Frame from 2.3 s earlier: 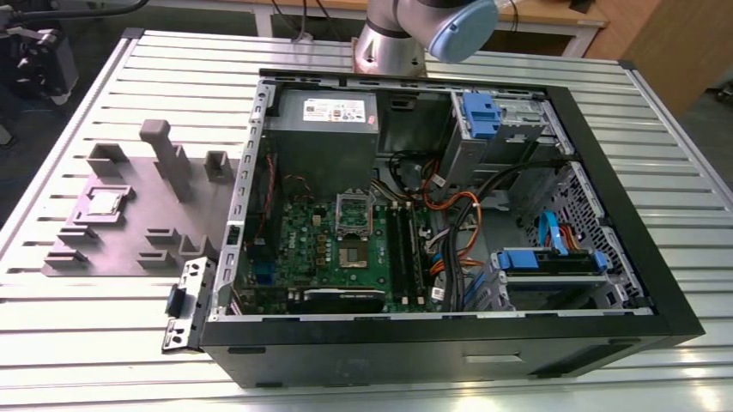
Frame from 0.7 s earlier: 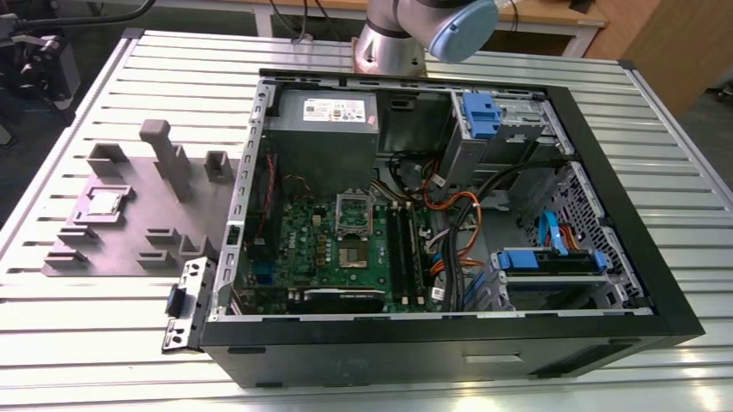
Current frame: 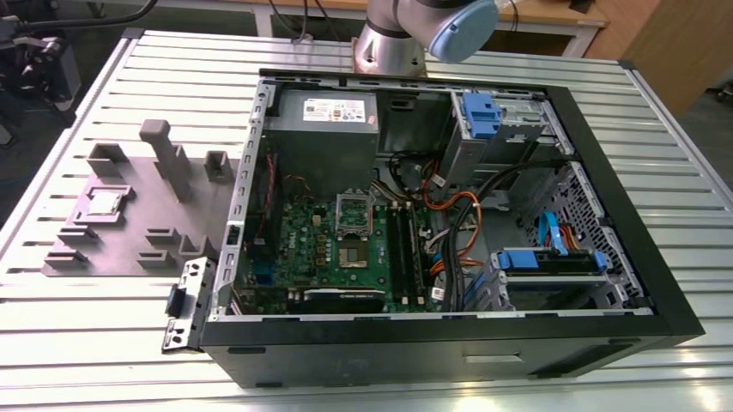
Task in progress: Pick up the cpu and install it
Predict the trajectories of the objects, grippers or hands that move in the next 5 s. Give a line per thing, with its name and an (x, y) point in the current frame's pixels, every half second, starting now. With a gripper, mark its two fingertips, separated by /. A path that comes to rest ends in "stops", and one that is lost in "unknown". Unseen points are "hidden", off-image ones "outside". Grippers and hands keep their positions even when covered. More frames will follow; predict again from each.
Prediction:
gripper: (75, 131)/(29, 131) (75, 132)/(30, 132) (76, 133)/(31, 133) (76, 134)/(31, 134) (79, 138)/(34, 137) (80, 139)/(35, 139) (81, 141)/(37, 141) stops

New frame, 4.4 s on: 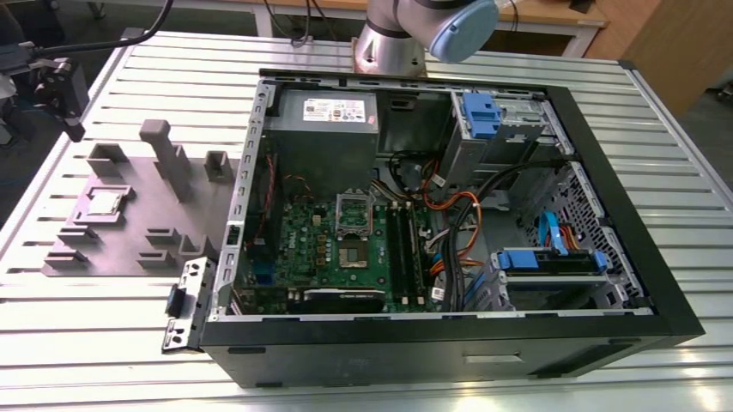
gripper: (84, 145)/(40, 145) (84, 145)/(40, 145) (84, 146)/(41, 146) (85, 146)/(41, 146) (86, 148)/(43, 148) (87, 149)/(44, 149) (88, 151)/(45, 151) (90, 152)/(47, 152) stops

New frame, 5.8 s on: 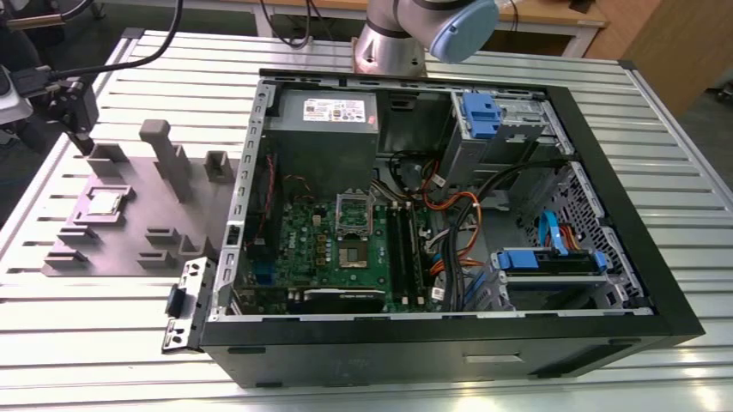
gripper: (93, 158)/(51, 158) (94, 159)/(52, 159) (94, 159)/(52, 159) (95, 160)/(53, 160) (97, 162)/(55, 162) (100, 168)/(59, 168) (102, 173)/(62, 173) (105, 177)/(65, 177) (108, 181)/(68, 182) (111, 186)/(72, 187) (116, 190)/(77, 191)

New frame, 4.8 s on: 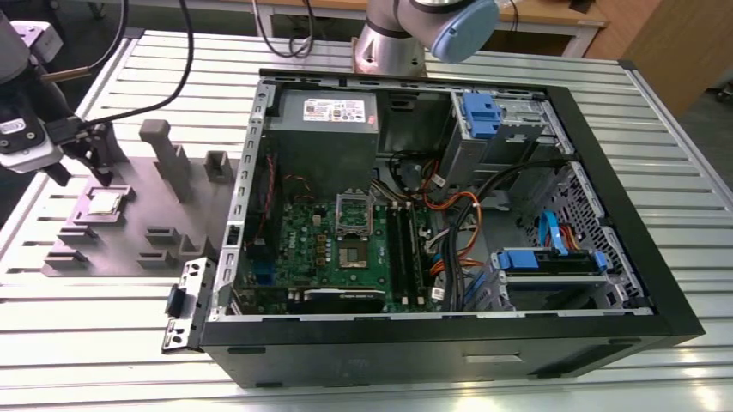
gripper: (114, 188)/(75, 189) (116, 190)/(78, 191) (118, 193)/(80, 194) (121, 196)/(84, 198) (124, 200)/(87, 202) (126, 203)/(90, 205) stops

